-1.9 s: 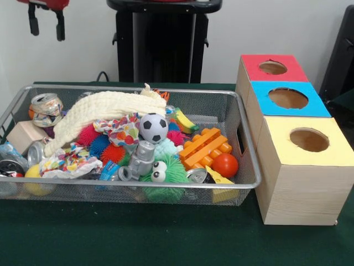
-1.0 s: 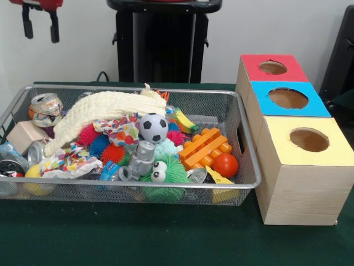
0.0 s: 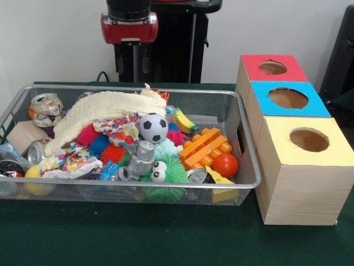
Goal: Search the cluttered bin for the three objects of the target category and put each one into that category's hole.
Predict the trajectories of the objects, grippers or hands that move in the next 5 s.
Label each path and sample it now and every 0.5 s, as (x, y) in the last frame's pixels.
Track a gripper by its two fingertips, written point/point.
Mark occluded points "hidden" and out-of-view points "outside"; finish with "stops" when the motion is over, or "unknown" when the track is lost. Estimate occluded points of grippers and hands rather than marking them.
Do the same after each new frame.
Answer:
gripper: (140, 72)/(121, 73) (141, 80)/(121, 81) (130, 86)/(108, 87) (130, 100)/(108, 101) (139, 112)/(117, 114) (141, 114)/(119, 115) (140, 114)/(119, 115) (140, 114)/(119, 115) (137, 108)/(115, 109) (133, 98)/(109, 98) (153, 93)/(131, 94)

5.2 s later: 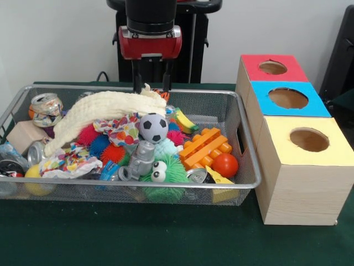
gripper: (159, 91)/(138, 93) (160, 85)/(140, 87) (155, 84)/(135, 85) (151, 88)/(132, 89) (151, 94)/(131, 95) (153, 102)/(134, 103) (151, 106)/(133, 107) (151, 106)/(132, 106) (151, 106)/(132, 106) (152, 107)/(134, 108) (154, 108)/(136, 110)

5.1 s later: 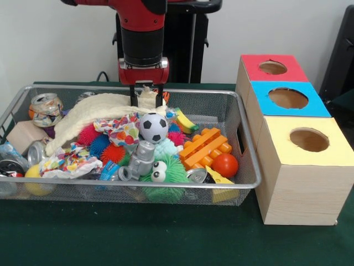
gripper: (154, 109)/(136, 110) (154, 110)/(136, 111) (154, 110)/(136, 111) (152, 109)/(134, 110) (146, 104)/(126, 105) (149, 103)/(129, 103) (164, 101)/(144, 102) (167, 102)/(148, 103) (168, 107)/(150, 108) (168, 110)/(150, 111) (169, 113)/(151, 114)

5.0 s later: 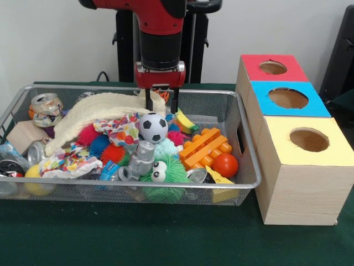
cream knitted cloth: (103, 115) (102, 115) (102, 115) (102, 115) (103, 115) (103, 115) (103, 114) (101, 110) (100, 106) (98, 103) (95, 103)
gripper: (169, 113)/(151, 114) (166, 113)/(149, 114) (166, 113)/(149, 114) (166, 113)/(149, 114) (158, 113)/(158, 113) (158, 113)/(158, 113) (155, 107)/(155, 107) (138, 83)/(138, 83) (117, 79)/(117, 79) (106, 85)/(106, 85) (98, 91)/(98, 91)

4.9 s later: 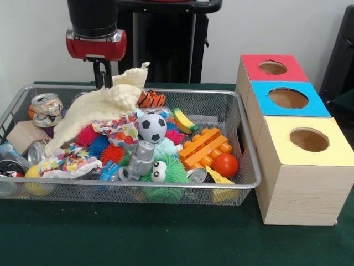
cream knitted cloth: (96, 103) (92, 103) (87, 107) (86, 108) (87, 110) (85, 107) (74, 93) (61, 93) stops
gripper: (102, 89)/(102, 89) (89, 96)/(89, 96) (73, 101)/(73, 101) (72, 103)/(72, 103) (73, 103)/(73, 103) (67, 89)/(67, 89) (44, 57)/(44, 57) (26, 47)/(26, 47) (29, 49)/(29, 49) stops

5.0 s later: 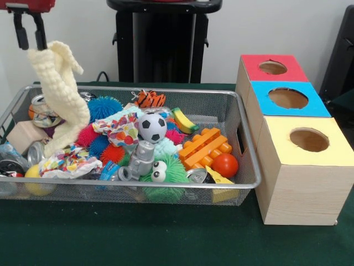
cream knitted cloth: (63, 95) (44, 121) (43, 125) stops
gripper: (29, 50)/(28, 49) (39, 50)/(15, 49) (39, 49)/(14, 48) (64, 47)/(38, 45) (103, 58)/(78, 58) (105, 73)/(81, 74) (103, 74)/(80, 73) (114, 79)/(91, 79) (133, 90)/(111, 92) (142, 92)/(120, 96) (140, 91)/(118, 94)

